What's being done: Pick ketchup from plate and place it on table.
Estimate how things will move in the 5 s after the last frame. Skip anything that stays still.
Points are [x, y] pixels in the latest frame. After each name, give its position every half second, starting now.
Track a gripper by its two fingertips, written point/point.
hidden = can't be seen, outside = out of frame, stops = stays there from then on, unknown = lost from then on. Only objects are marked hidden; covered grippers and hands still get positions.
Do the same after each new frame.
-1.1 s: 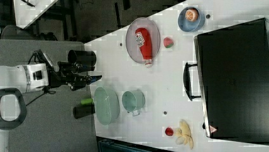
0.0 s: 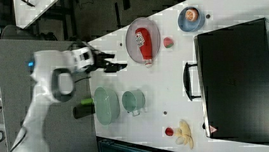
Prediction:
red ketchup bottle: [144, 45] [144, 45] [144, 45] [143, 43] [142, 43] [140, 44] [133, 46] [121, 55] [126, 72] [141, 76] [157, 80]
black robot gripper: [127, 65]/[115, 56] [139, 57]/[128, 53] [146, 50]/[135, 50] [149, 46]/[137, 47] [151, 44]/[138, 46] [149, 46]/[136, 47] [142, 48]/[129, 50] [131, 57]/[117, 59] [135, 75]/[121, 76] [145, 79]/[131, 78] [155, 83]/[142, 79]

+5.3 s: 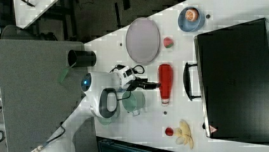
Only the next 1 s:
black robot gripper: [161, 85]/[148, 80] [132, 84]/[120, 73] [111, 83]/[99, 68]

